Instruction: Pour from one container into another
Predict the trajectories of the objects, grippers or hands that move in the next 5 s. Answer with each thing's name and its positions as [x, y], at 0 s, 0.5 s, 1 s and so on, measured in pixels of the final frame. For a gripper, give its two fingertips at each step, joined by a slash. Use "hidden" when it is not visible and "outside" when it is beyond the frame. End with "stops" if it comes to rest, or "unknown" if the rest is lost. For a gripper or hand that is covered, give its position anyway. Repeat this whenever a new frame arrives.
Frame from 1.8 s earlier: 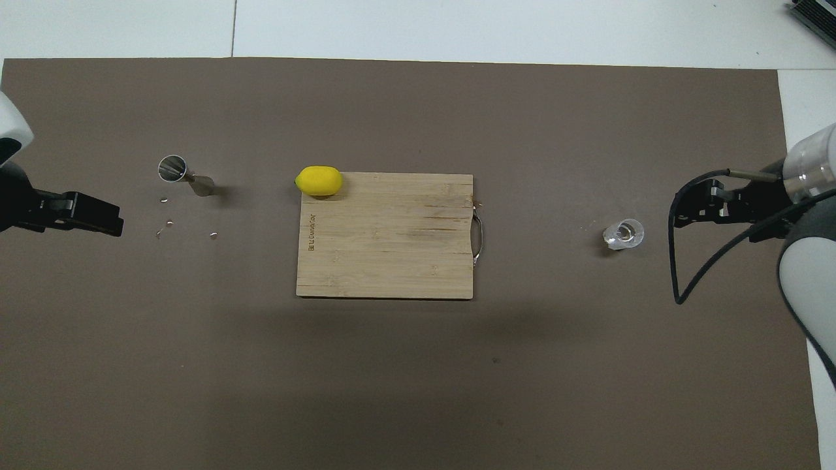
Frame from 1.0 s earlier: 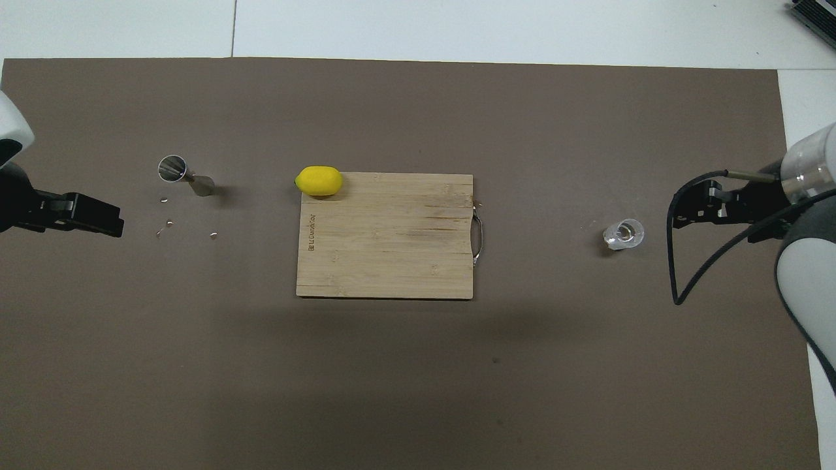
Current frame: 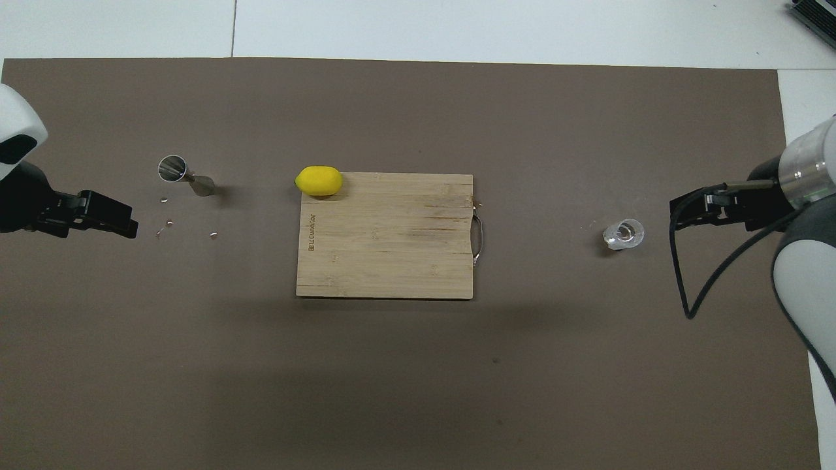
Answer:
robot's left gripper: [129, 229]/[63, 229] [119, 208]/[76, 229] [117, 193]/[99, 238] [120, 184]/[126, 233] [126, 170]/[144, 212] [141, 161]/[160, 203] [153, 161]/[171, 202] [155, 153]/[176, 193] [155, 150]/[177, 188] [160, 151]/[180, 185] [169, 155]/[181, 176]

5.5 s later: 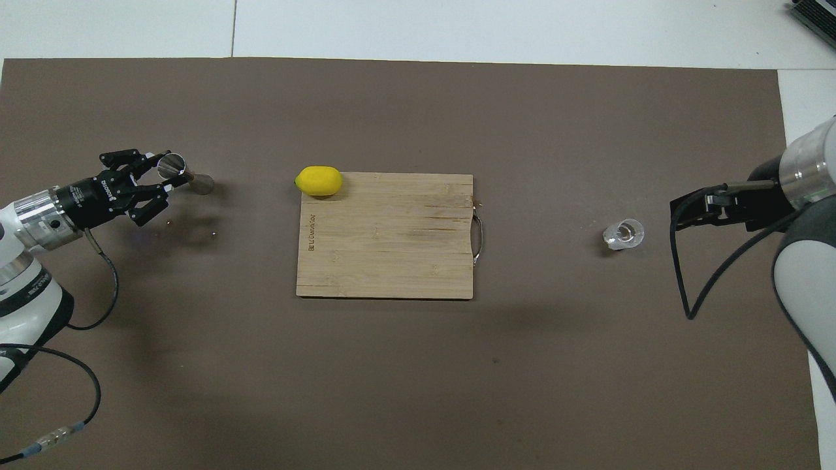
metal jigger: [184, 174] [266, 159] [332, 164] [393, 174] [431, 191] [434, 195] stops
robot's left gripper: [177, 151]/[188, 173] [259, 138]/[267, 163] [339, 135]/[349, 161] [405, 155]/[416, 179] [432, 174]/[442, 198] [429, 175]/[440, 199] [432, 179]/[443, 202] [421, 171]/[441, 214] [420, 170]/[441, 214] [420, 163]/[442, 208] [385, 142]/[407, 192]
robot's right gripper: [742, 221]/[673, 221] [744, 221]/[676, 220] [746, 210]/[680, 198] [752, 212]/[704, 171] [714, 216]/[688, 168] [676, 224]/[661, 178] [662, 248]/[651, 203] [651, 255]/[642, 211] [639, 259]/[630, 216] [624, 261]/[617, 218] [620, 258]/[614, 215]

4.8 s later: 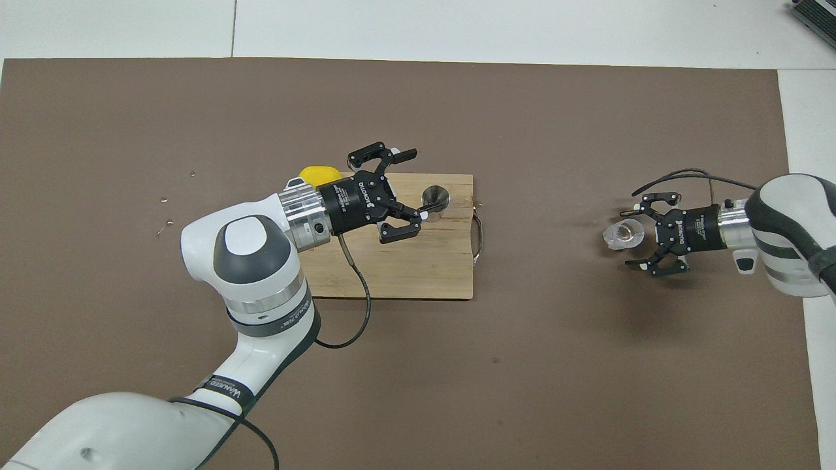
clear shot glass: [623, 235] [623, 235] [625, 234] [627, 220] [590, 193] [544, 175] [514, 174] [492, 179] [469, 184] [463, 186] [457, 188]
robot's left gripper: [413, 150]/[436, 198] [308, 141]/[325, 193] [196, 160]/[208, 211] [141, 126]/[143, 184] [174, 125]/[146, 176] [176, 164]/[114, 177] [137, 200]/[68, 195] [122, 209]/[54, 207] [121, 202]/[53, 203] [134, 202]/[66, 201] [127, 203]/[57, 202]
robot's right gripper: [623, 260]/[617, 216] [614, 258]/[608, 215] [608, 248]/[605, 224] [614, 234]/[613, 209] [570, 207]/[573, 182] [525, 193]/[530, 168] [493, 190]/[498, 164] [476, 201]/[479, 175] [467, 201]/[469, 174] stops

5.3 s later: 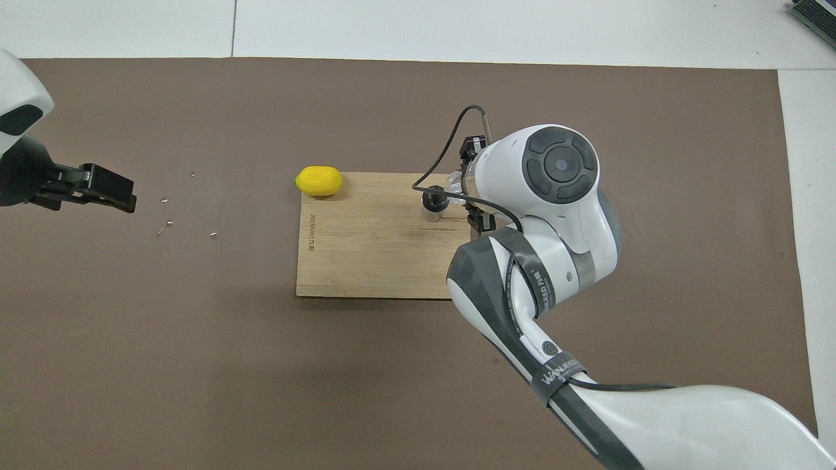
clear shot glass: [455, 189] [451, 192] [450, 193] [451, 193] [449, 193] [451, 192] [453, 189] [457, 187] [465, 184] [491, 178] [535, 192]
robot's left gripper: [127, 203]/[56, 202] [128, 205]/[58, 203] [111, 192]/[40, 193] stops
robot's right gripper: [465, 201]/[462, 174] [464, 200]/[459, 173] [467, 201]/[461, 174] [467, 201]/[460, 175] [465, 203]/[458, 176] [467, 202]/[460, 175] [464, 202]/[460, 174] [459, 203]/[456, 176] [461, 205]/[458, 177] [476, 196]/[476, 169] [522, 211]/[520, 186]

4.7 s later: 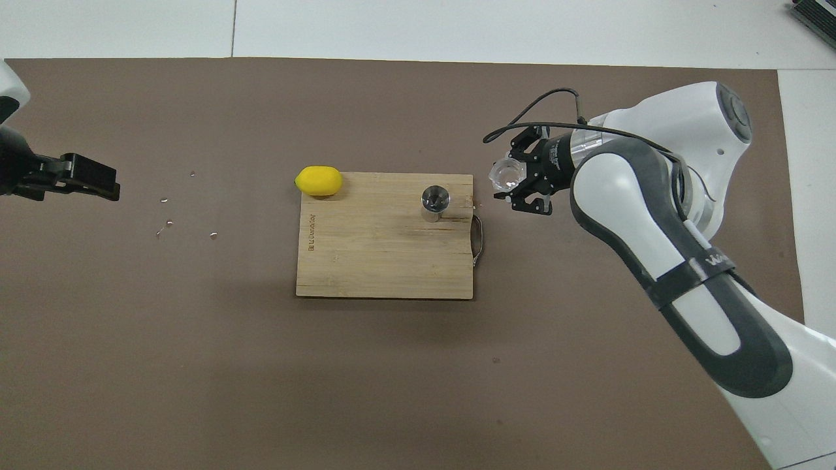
clear shot glass: [507, 175] [558, 207] [606, 247] [619, 257] [624, 261] stops
robot's right gripper: [495, 196]/[495, 169] [544, 225]/[542, 200] [594, 263]/[591, 239] [607, 270]/[603, 247] [616, 281]/[610, 243] [658, 297]/[645, 254] [692, 290]/[666, 250] [668, 278]/[627, 251] [665, 267]/[614, 248] [722, 239]/[660, 220] [750, 225]/[681, 210]

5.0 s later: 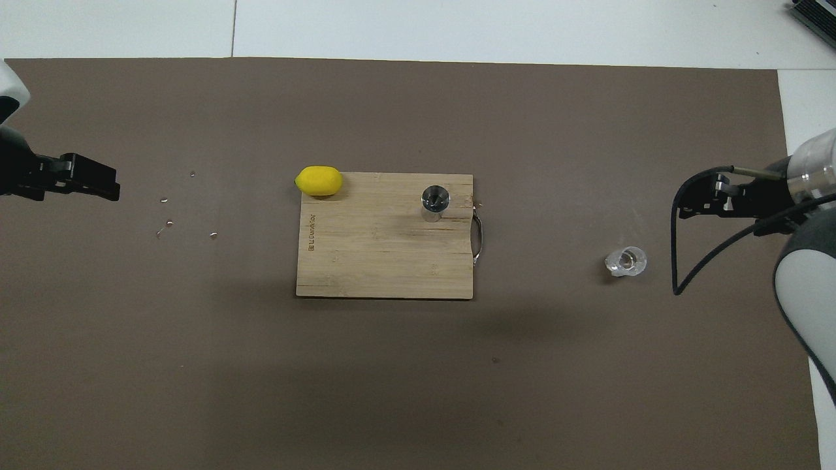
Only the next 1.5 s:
robot's right gripper: [750, 225]/[681, 210] [742, 234]/[672, 226] [742, 240]/[673, 233] [743, 229]/[674, 225]

